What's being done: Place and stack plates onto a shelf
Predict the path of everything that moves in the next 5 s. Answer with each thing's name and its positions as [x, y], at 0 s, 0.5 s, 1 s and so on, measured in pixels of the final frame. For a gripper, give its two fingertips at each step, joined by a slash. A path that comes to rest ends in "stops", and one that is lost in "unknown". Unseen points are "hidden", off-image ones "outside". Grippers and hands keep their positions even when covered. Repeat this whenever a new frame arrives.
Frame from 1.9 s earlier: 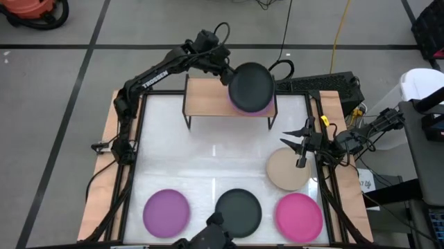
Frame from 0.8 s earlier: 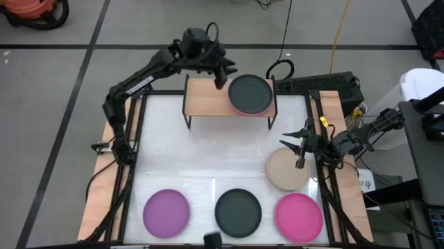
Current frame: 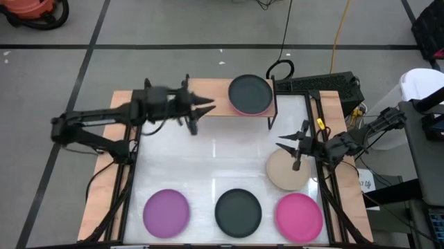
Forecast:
beige plate: [289, 169] [289, 169] [289, 169] [289, 169] [288, 165] [282, 160] [276, 157] [262, 161] [246, 146] [229, 124] [211, 102]
robot's left gripper: [214, 101]/[215, 106] [201, 120]/[201, 125] [201, 122]/[202, 126] [202, 122]/[202, 127] [202, 122]/[202, 127] [202, 123]/[202, 127] [202, 123]/[202, 128] [202, 123]/[202, 128] [189, 117]/[189, 122] [182, 112]/[184, 117] [172, 109]/[173, 114]
robot's right gripper: [276, 143]/[278, 137] [264, 155]/[264, 149] [266, 180]/[266, 175] [268, 181]/[269, 176] [271, 180]/[272, 175] [271, 179]/[272, 176] [271, 176]/[271, 176] [263, 178]/[263, 178] [251, 166]/[251, 166] [232, 128]/[232, 128] [209, 114]/[209, 114]

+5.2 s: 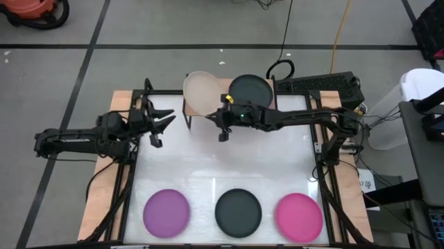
robot's left gripper: [174, 111]/[175, 116] [176, 112]/[177, 116] [176, 112]/[178, 117] [176, 112]/[178, 117] [177, 112]/[178, 117] [177, 113]/[178, 117] [177, 113]/[178, 117] [177, 113]/[178, 118] [179, 115]/[180, 119] [188, 120]/[189, 124] [194, 134]/[194, 139]
robot's right gripper: [206, 116]/[206, 116] [207, 119]/[207, 119] [208, 120]/[208, 120] [209, 117]/[209, 117] [209, 119]/[209, 116] [208, 121]/[209, 115] [207, 124]/[208, 115] [211, 132]/[211, 123] [224, 146]/[223, 137] [241, 153]/[241, 144] [252, 153]/[251, 144]

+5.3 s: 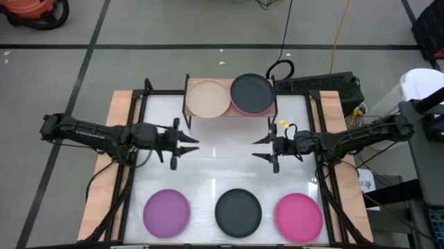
purple plate: [166, 213] [166, 213] [166, 213] [166, 213] [166, 213] [166, 213] [173, 210] [194, 161] [203, 132] [205, 116] [207, 100]
robot's left gripper: [199, 143]/[199, 148] [201, 166]/[200, 170] [196, 188]/[194, 192] [189, 193]/[188, 197] [181, 191]/[180, 195] [179, 190]/[177, 194] [180, 187]/[180, 188] [188, 151]/[188, 151] [189, 98]/[189, 98] [196, 75]/[196, 75] [194, 77]/[195, 78]

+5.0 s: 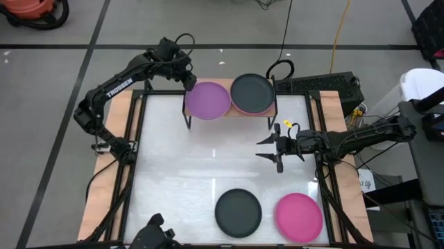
pink plate: [299, 218] [299, 218] [299, 218] [299, 218] [299, 218] [299, 218] [299, 217] [297, 215] [295, 214] [279, 197] [258, 167]
robot's left gripper: [194, 77]/[195, 78] [193, 78]/[196, 82] [193, 100]/[195, 105] [194, 116]/[196, 122] [196, 117]/[198, 123] [197, 117]/[199, 123] [197, 117]/[199, 123] [197, 117]/[199, 123] [197, 117]/[199, 123] [197, 117]/[199, 123] [191, 115]/[193, 121]
robot's right gripper: [256, 154]/[256, 144] [256, 154]/[256, 145] [256, 154]/[256, 145] [257, 157]/[257, 148] [263, 170]/[262, 162] [274, 189]/[273, 181] [284, 203]/[282, 195] [290, 197]/[289, 191] [291, 193]/[291, 193] [281, 174]/[281, 174] [266, 150]/[266, 150]

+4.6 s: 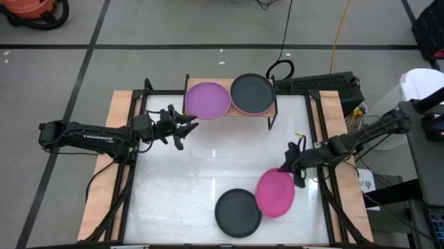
pink plate: [275, 193] [253, 160] [237, 136] [221, 111] [207, 91] [207, 95] [207, 99] stops
robot's left gripper: [197, 117]/[199, 123] [189, 114]/[191, 121] [185, 113]/[186, 120] [177, 114]/[178, 120] [176, 114]/[177, 121] [181, 117]/[182, 123] [200, 133]/[200, 141] [222, 159]/[220, 166] [222, 190]/[218, 195] [216, 207]/[211, 211] [219, 208]/[214, 211]
robot's right gripper: [278, 171]/[278, 171] [264, 141]/[264, 141] [254, 90]/[254, 90] [226, 75]/[226, 75] [223, 82]/[224, 81] [223, 82]/[225, 79] [243, 111]/[243, 104] [262, 131]/[261, 124] [267, 136]/[266, 129] stops

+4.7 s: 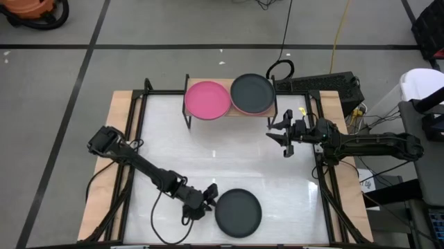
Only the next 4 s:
dark green plate: [238, 213] [239, 210] [236, 187] [227, 142] [209, 95] [207, 93] [208, 96] stops
robot's left gripper: [217, 207]/[212, 211] [221, 208]/[216, 211] [221, 204]/[220, 204] [212, 158]/[212, 158] [199, 112]/[199, 112] [196, 110]/[196, 111] [197, 108]/[196, 111] [193, 100]/[194, 106] [162, 99]/[164, 105]
robot's right gripper: [266, 132]/[267, 126] [266, 132]/[266, 126] [266, 132]/[266, 126] [275, 129]/[275, 122] [273, 130]/[273, 123] stops

